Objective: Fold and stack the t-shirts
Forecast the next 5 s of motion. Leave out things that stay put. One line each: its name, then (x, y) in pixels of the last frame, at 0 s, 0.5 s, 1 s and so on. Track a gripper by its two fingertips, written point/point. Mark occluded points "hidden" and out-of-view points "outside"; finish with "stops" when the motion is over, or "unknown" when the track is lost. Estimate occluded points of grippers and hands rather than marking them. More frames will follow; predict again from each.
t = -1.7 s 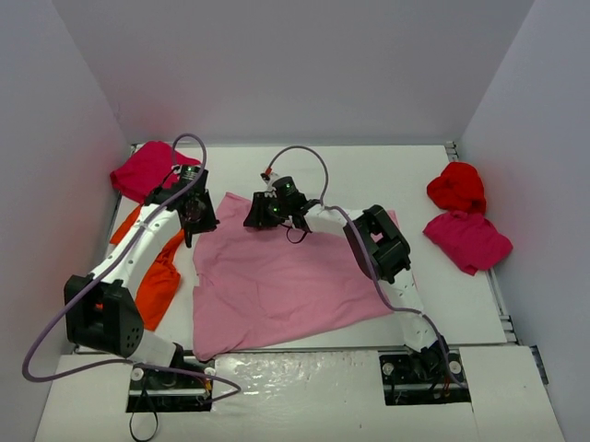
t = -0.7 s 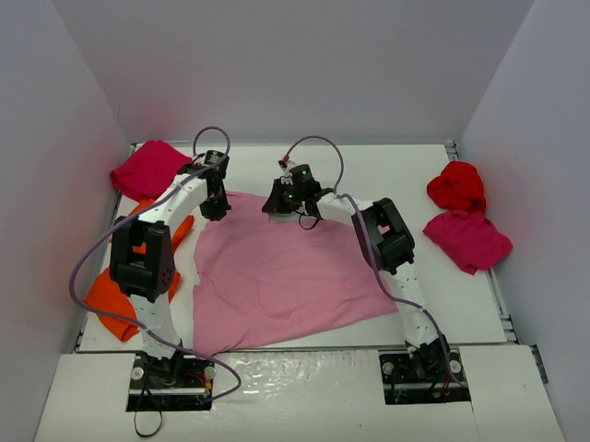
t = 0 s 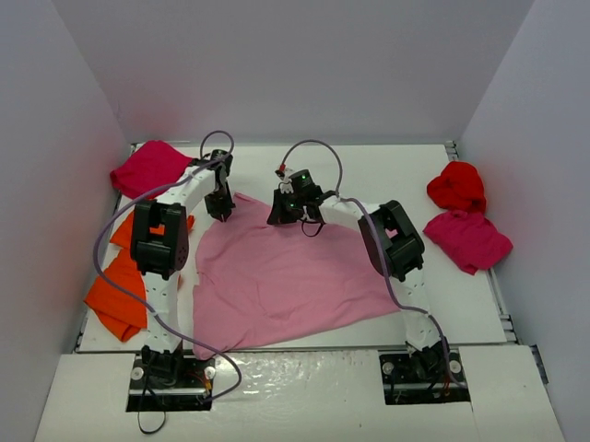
robot's left gripper: (222, 221)/(224, 220) (219, 216)/(229, 213) (222, 214)/(229, 205) (227, 220)/(234, 209) (231, 220)/(232, 219) (228, 224)/(229, 222) (217, 214)/(218, 213) (214, 213)/(216, 211) (208, 208)/(209, 207) (203, 220)/(205, 219) (204, 246)/(206, 245)
robot's right gripper: (267, 223)/(269, 223) (266, 225)/(268, 225) (267, 226)/(269, 226) (267, 226)/(268, 226) (266, 226)/(268, 226) (268, 224)/(270, 224) (271, 218)/(273, 218) (270, 214)/(272, 214) (269, 207)/(271, 206) (273, 219)/(275, 219) (275, 241)/(277, 240)

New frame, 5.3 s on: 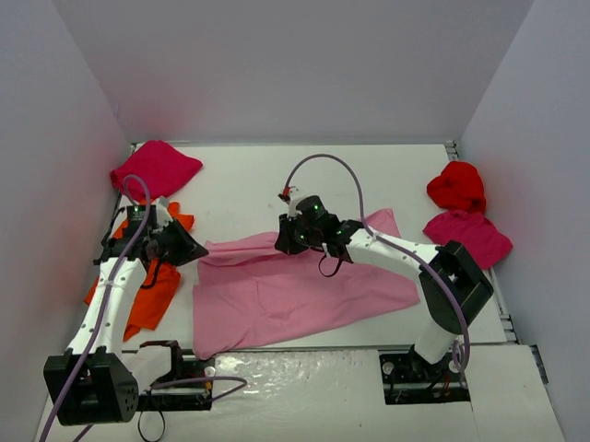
robot's left gripper: (204, 253)/(206, 251) (206, 265)/(207, 263) (206, 277)/(208, 276) (199, 284)/(209, 276) (197, 281)/(212, 269) (204, 278)/(219, 267) (212, 277)/(228, 268) stops
robot's right gripper: (276, 246)/(279, 245) (277, 254)/(280, 253) (277, 262)/(279, 261) (274, 272)/(288, 266) (274, 271)/(293, 263) (270, 266)/(284, 260) (275, 265)/(279, 263) (278, 267)/(281, 266) (280, 293)/(283, 291) (269, 325)/(281, 315) (254, 309)/(267, 300)

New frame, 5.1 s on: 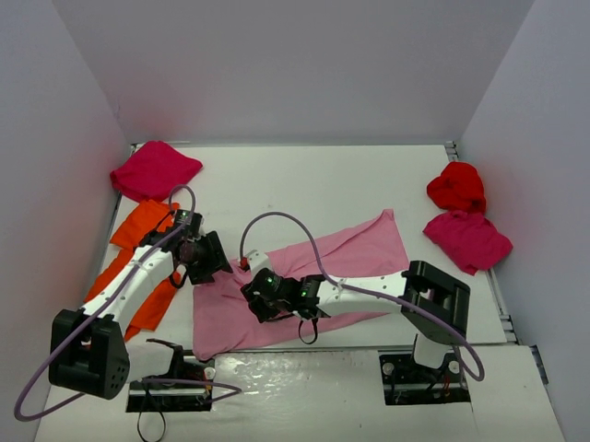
robot's left gripper: (214, 278)/(230, 270) (213, 278)/(229, 269) (213, 278)/(229, 269) (216, 279)/(232, 271) (224, 276)/(240, 269) (225, 274)/(241, 268) (222, 269)/(237, 263) (222, 271)/(232, 267) stops
robot's right gripper: (253, 310)/(266, 300) (262, 298)/(273, 290) (267, 294)/(269, 292) (260, 293)/(263, 292) (269, 317)/(271, 315) (260, 329)/(272, 318) (270, 302)/(275, 299) (263, 290)/(270, 285) (267, 283)/(273, 279) (261, 287)/(269, 282) (260, 297)/(268, 291)

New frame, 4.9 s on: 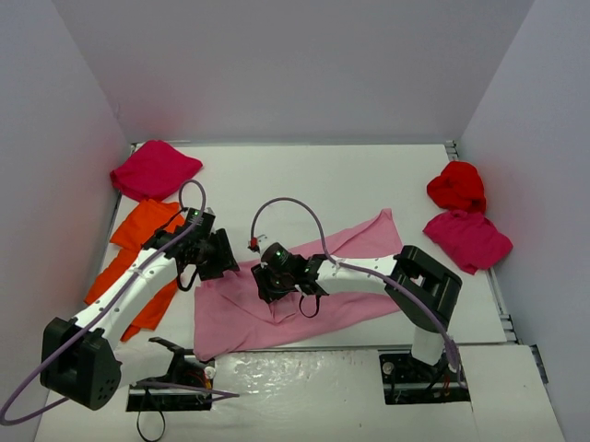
robot's left gripper: (223, 274)/(237, 269) (223, 275)/(237, 269) (220, 278)/(235, 273) (219, 265)/(234, 259) (211, 256)/(227, 250) (232, 276)/(235, 275) (234, 264)/(236, 263) (230, 268)/(233, 268) (214, 272)/(216, 271) (218, 276)/(220, 276) (199, 275)/(201, 275)
robot's right gripper: (260, 296)/(268, 291) (262, 298)/(264, 296) (249, 318)/(252, 316) (238, 347)/(239, 345) (230, 362)/(242, 346) (289, 260)/(291, 260) (295, 270)/(297, 269) (284, 267)/(286, 266) (276, 272)/(278, 271) (275, 269)/(277, 268) (283, 256)/(286, 256)

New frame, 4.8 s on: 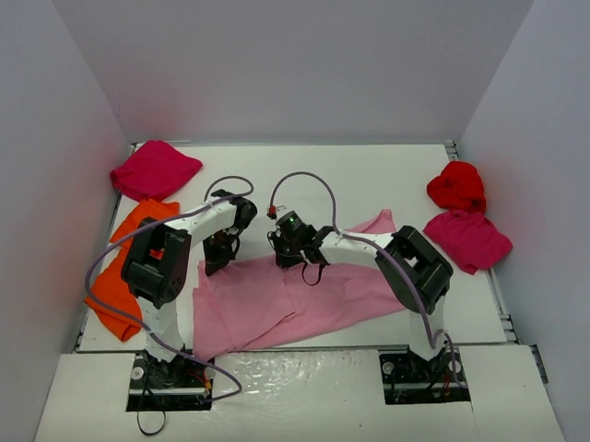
robot's left gripper: (206, 274)/(208, 273) (195, 273)/(197, 273) (206, 245)/(209, 244) (217, 247)/(220, 246) (227, 252)/(229, 251) (228, 252)/(231, 251) (228, 253)/(231, 252) (230, 253)/(232, 252) (230, 254)/(233, 253) (233, 253)/(235, 253) (236, 252)/(239, 252)
robot's right gripper: (277, 263)/(280, 262) (288, 251)/(291, 251) (288, 234)/(317, 227) (376, 216)/(392, 221) (388, 222)/(404, 229) (388, 213)/(403, 222) (384, 201)/(399, 211) (387, 211)/(397, 217) (388, 213)/(397, 218) (396, 211)/(398, 213) (397, 236)/(400, 237)

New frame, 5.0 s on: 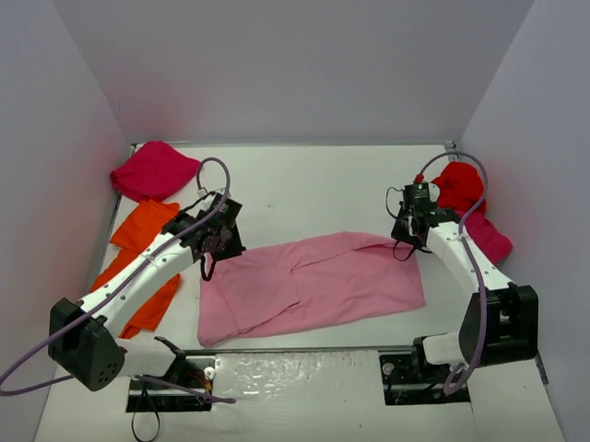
robot's left gripper: (236, 252)/(239, 252) (236, 252)/(239, 252) (237, 252)/(240, 251) (240, 250)/(242, 249) (242, 250)/(244, 250) (245, 249)/(247, 249) (252, 249)/(254, 248) (250, 248)/(253, 248) (249, 249)/(252, 249) (205, 240)/(208, 239) (210, 255)/(213, 254)
robot's right gripper: (397, 236)/(400, 237) (406, 257)/(409, 258) (423, 249)/(426, 250) (414, 263)/(417, 264) (406, 274)/(409, 275) (398, 270)/(425, 278) (324, 276)/(344, 278) (278, 273)/(296, 270) (286, 278)/(304, 276) (289, 288)/(305, 286) (287, 287)/(301, 285)

